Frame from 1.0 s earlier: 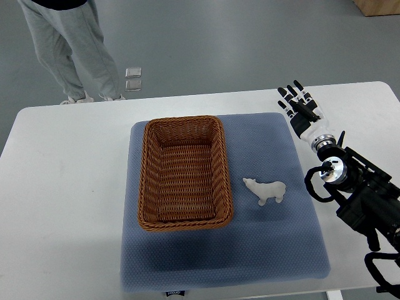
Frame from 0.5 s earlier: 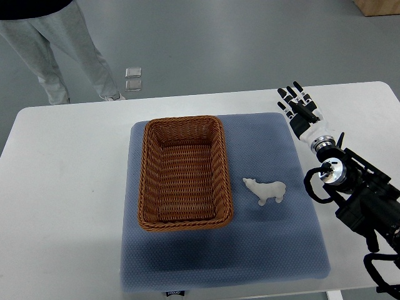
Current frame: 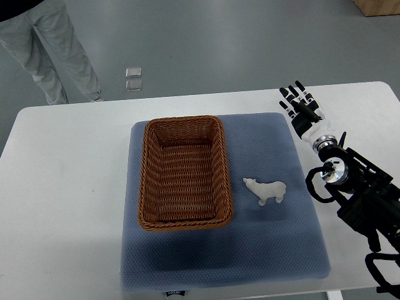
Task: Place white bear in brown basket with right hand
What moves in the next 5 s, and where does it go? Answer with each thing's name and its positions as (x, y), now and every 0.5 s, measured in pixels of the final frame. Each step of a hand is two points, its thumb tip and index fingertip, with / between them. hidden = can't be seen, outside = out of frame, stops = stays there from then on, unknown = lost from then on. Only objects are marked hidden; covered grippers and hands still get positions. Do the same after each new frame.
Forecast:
white toy bear: (266, 191) (266, 191) (266, 191) (266, 191) (266, 191) (266, 191) (266, 191) (266, 191) (265, 191) (264, 189) (260, 165)
five-fingered robot hand: (281, 89)/(297, 82) (287, 84)/(303, 77) (306, 64)/(324, 55) (314, 44)/(333, 23) (303, 62)/(309, 17) (297, 147)/(261, 109) (293, 183)/(253, 154) (278, 199)/(239, 169) (272, 202)/(243, 183) (266, 199)/(247, 180) (262, 176)/(244, 157)

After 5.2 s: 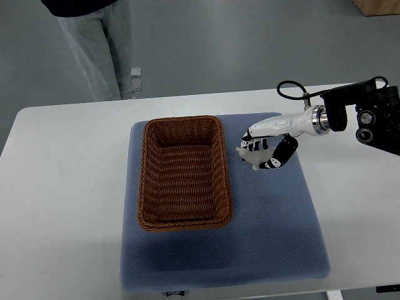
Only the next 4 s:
white toy bear: (259, 156) (215, 165) (181, 174) (182, 181) (182, 187) stops
five-fingered robot hand: (261, 166)/(242, 148) (220, 175)/(199, 158) (189, 184)/(163, 168) (193, 193)/(162, 177) (198, 201)/(161, 185) (193, 161)/(158, 133) (225, 82)/(219, 50) (295, 43)/(312, 33) (312, 47)/(328, 43)

